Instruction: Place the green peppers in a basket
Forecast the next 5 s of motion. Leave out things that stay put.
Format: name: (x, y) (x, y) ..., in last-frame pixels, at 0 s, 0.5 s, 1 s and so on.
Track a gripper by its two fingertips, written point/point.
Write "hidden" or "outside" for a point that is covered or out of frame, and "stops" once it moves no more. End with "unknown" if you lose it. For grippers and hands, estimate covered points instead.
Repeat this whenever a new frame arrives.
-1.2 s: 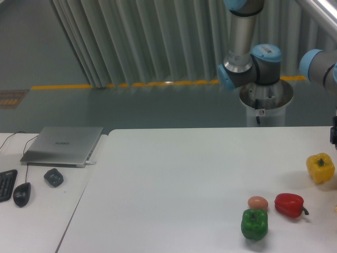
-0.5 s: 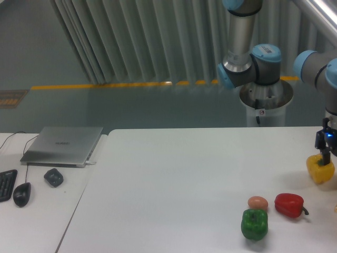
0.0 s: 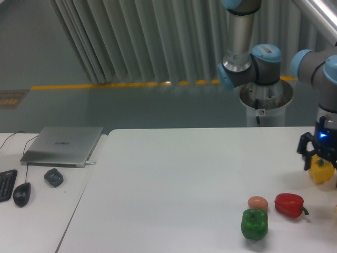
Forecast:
green bell pepper: (254, 225) (254, 225) (254, 225) (254, 225) (254, 225) (254, 225) (254, 225) (254, 225) (253, 223) (273, 209) (299, 192)
gripper: (328, 185)/(298, 170) (300, 196)/(267, 185) (276, 205)/(243, 198) (265, 213)/(233, 206) (263, 217)/(231, 211) (263, 223)/(232, 216) (262, 225)/(230, 218) (261, 227)/(230, 220) (251, 226)/(235, 222) (255, 215)/(239, 210) (277, 191)/(264, 183)

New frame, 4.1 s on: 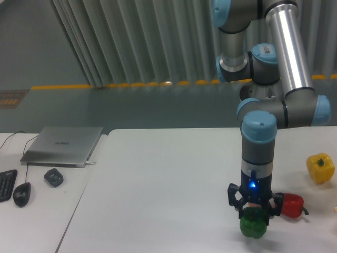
green bell pepper: (253, 222) (279, 205) (305, 188) (330, 173) hidden hidden hidden hidden hidden hidden hidden
gripper: (250, 225)/(235, 221) (259, 209)/(243, 204) (286, 185)/(273, 176) (328, 177)/(316, 168) outside outside outside outside outside outside outside

